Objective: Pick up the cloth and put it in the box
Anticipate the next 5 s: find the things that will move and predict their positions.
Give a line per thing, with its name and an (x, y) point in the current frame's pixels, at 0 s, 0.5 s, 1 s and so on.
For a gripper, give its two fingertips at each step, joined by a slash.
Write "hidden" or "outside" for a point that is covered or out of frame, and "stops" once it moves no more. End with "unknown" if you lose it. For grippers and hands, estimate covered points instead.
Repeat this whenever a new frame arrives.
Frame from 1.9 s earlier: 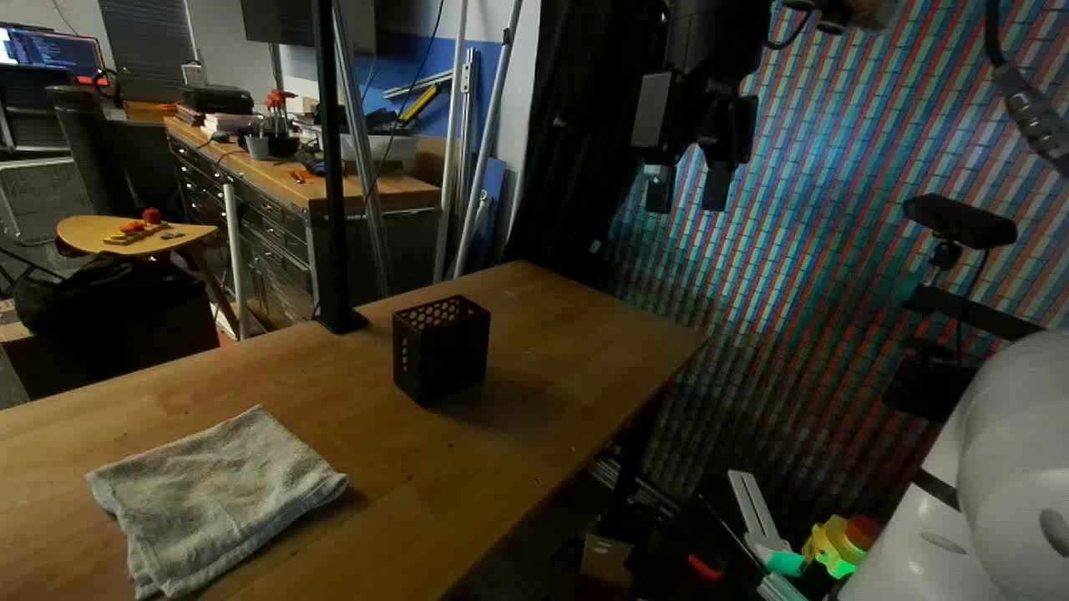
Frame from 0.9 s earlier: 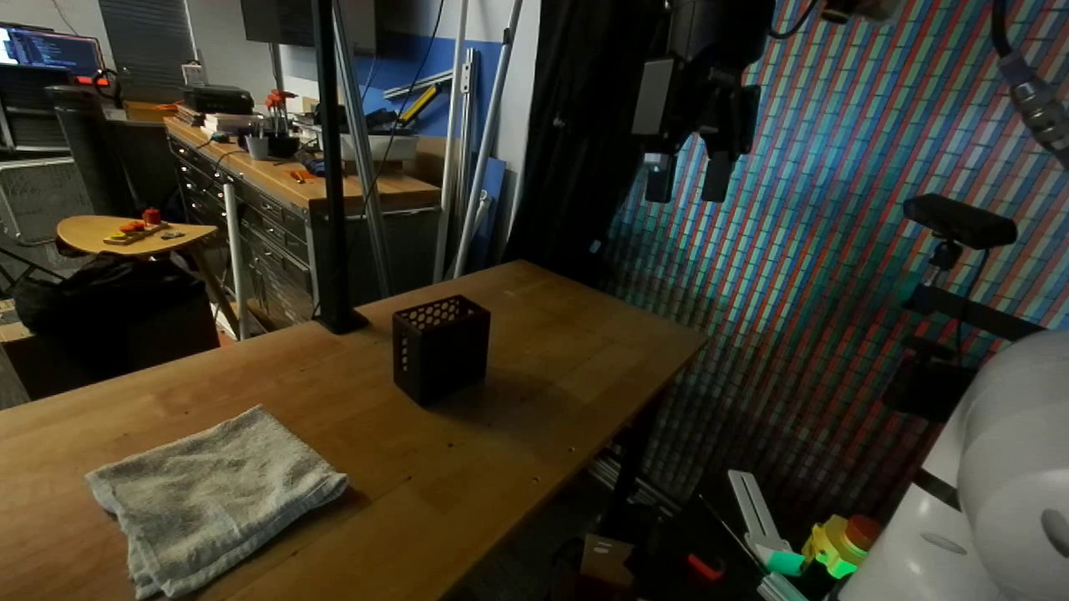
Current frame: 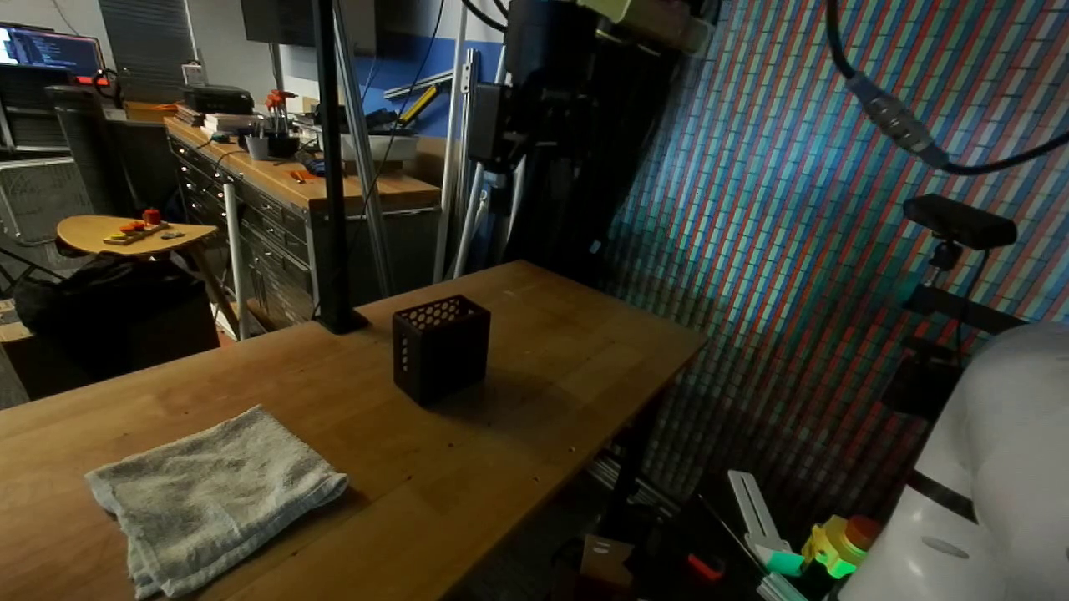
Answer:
light grey cloth: (214, 498) (214, 498) (214, 498) (214, 498) (214, 498) (214, 498) (214, 498) (212, 499) (189, 517) (165, 536) (132, 552)
gripper: (558, 202)/(503, 213) (456, 209)/(395, 227) (344, 211)/(266, 233) (249, 221)/(160, 249) (234, 268)/(151, 301) (233, 326)/(157, 365) (234, 383)/(163, 429) (231, 445)/(162, 498) (218, 484)/(152, 540) (166, 533)/(137, 558) (98, 538)/(98, 538)

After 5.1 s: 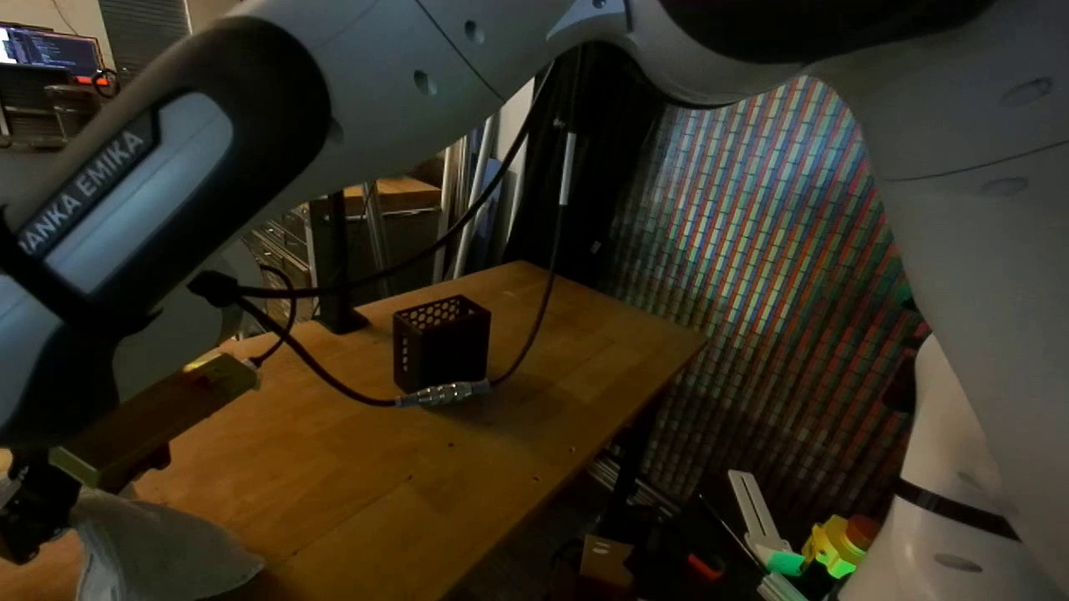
light grey cloth: (127, 554) (146, 451) (281, 378) (424, 307) (445, 304) (456, 306) (465, 309) (453, 319) stops
gripper: (94, 530)/(94, 530) (129, 432)/(129, 432) (282, 328)/(282, 328) (420, 296)/(420, 296) (454, 287)/(454, 287) (456, 298)/(456, 298) (458, 308)/(458, 308) (436, 334)/(436, 334) (432, 337)/(429, 338) (444, 331)/(420, 344) (447, 322)/(422, 336)

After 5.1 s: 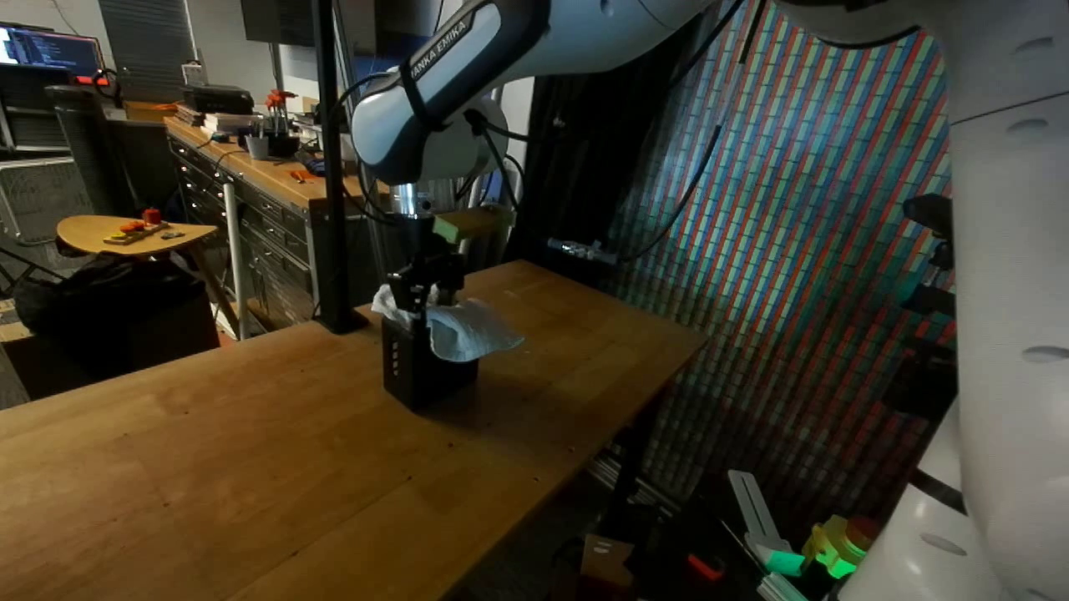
light grey cloth: (448, 324) (444, 323) (444, 321) (444, 321) (444, 321) (443, 324) (438, 333) (437, 338) stops
gripper: (446, 319)/(424, 332) (445, 286)/(421, 301) (441, 273)/(422, 285) (434, 268)/(434, 269) (430, 284)/(430, 284) (431, 326)/(430, 326) (431, 368)/(431, 369) (429, 380)/(428, 380) (426, 363)/(426, 363) (431, 303)/(431, 303) (451, 274)/(451, 274)

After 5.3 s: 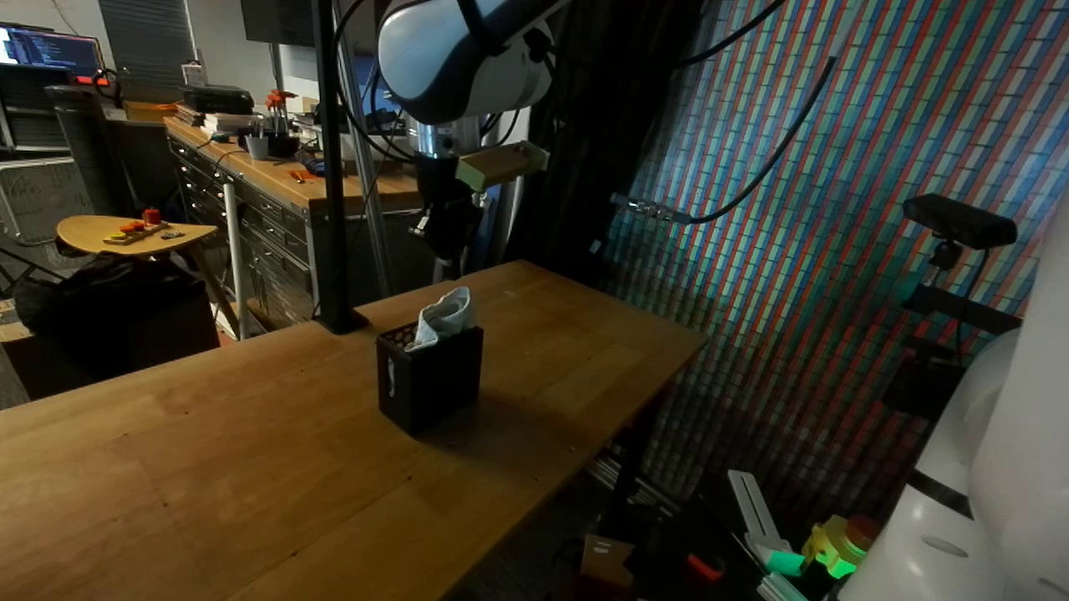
light grey cloth: (434, 342) (434, 344) (433, 348) (432, 355) (429, 366) (423, 378) (415, 389) (405, 395) (419, 393) stops
black perforated box: (429, 374) (429, 374) (429, 374) (429, 374) (428, 374) (423, 378) (415, 385) (405, 390) (419, 389) stops
gripper: (454, 278)/(454, 278) (458, 292)/(458, 292) (454, 309)/(454, 309) (433, 333)/(433, 333) (426, 359)/(425, 359) (419, 382)/(418, 382) (418, 398)/(417, 398) (406, 407)/(405, 407) (422, 398)/(422, 398) (441, 358)/(440, 358) (430, 333)/(429, 334)

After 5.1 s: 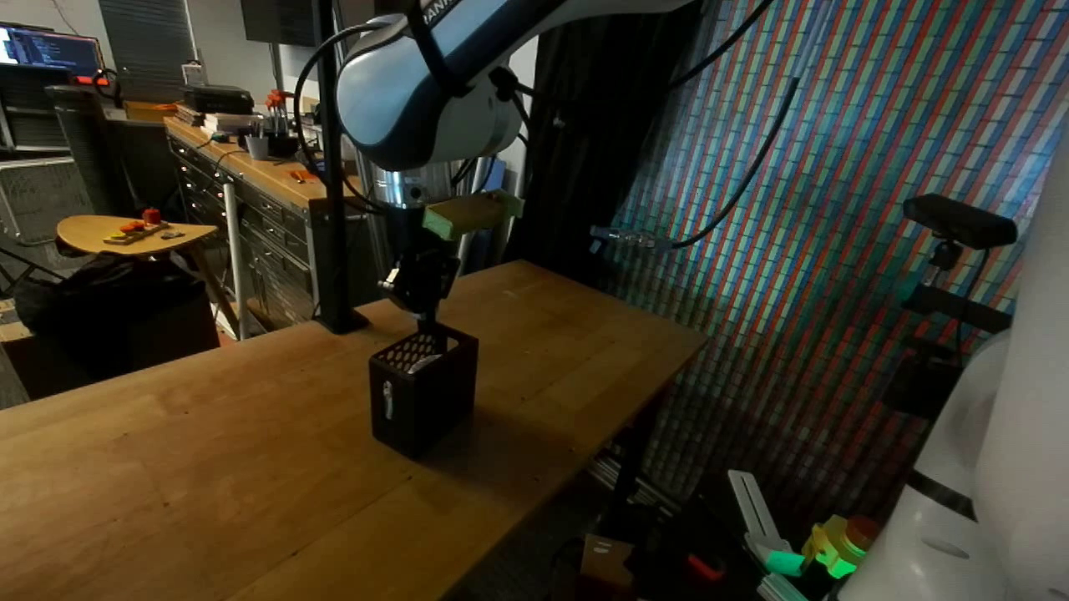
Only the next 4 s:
gripper: (430, 332)/(429, 332) (434, 342)/(434, 342) (429, 360)/(429, 361) (421, 391)/(420, 391) (412, 394)/(412, 394) (417, 391)/(417, 391) (441, 331)/(440, 332) (480, 245)/(476, 247) (482, 257)/(470, 265)

